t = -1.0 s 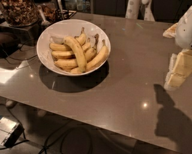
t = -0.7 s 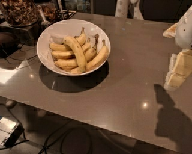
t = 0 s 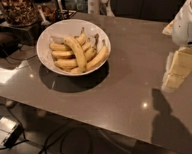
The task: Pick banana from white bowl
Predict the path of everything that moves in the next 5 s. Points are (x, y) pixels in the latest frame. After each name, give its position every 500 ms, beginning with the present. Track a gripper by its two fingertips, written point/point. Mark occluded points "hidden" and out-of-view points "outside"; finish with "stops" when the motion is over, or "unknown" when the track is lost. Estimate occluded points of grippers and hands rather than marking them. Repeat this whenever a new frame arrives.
robot gripper: (167, 91)/(164, 32) (157, 105)/(155, 40) (148, 112)/(147, 39) (134, 107)/(135, 38) (108, 95)/(116, 34) (101, 91)/(111, 32) (87, 83)/(105, 28) (75, 77)/(100, 27) (61, 73)/(95, 27) (53, 67)/(92, 29) (55, 60)/(92, 31)

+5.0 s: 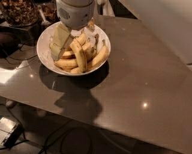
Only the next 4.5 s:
yellow banana: (77, 52) (77, 52) (77, 52) (77, 52) (77, 52) (77, 53) (78, 49) (80, 44) (79, 42) (80, 43)
robot gripper: (55, 60)/(92, 31) (58, 58)/(90, 33) (61, 55)/(89, 35) (65, 55)/(87, 40) (70, 59)/(84, 48) (71, 56)/(81, 48) (73, 52)/(82, 43) (75, 49)/(84, 38) (75, 48)/(83, 37) (77, 50)/(85, 38)

